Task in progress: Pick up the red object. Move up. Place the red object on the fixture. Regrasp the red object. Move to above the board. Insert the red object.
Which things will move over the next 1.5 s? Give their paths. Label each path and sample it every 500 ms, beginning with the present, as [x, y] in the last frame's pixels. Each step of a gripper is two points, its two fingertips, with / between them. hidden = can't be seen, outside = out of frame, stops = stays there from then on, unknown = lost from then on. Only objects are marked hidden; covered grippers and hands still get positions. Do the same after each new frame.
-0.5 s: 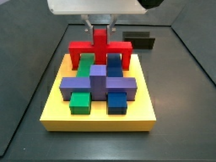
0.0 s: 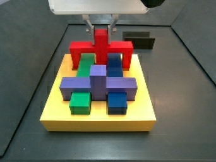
red three-legged block: [101, 49] [101, 51] [101, 50] [100, 55]
robot gripper: [93, 44]/[109, 44] [93, 46]/[109, 46] [93, 45]/[109, 45] [92, 50]/[108, 50]

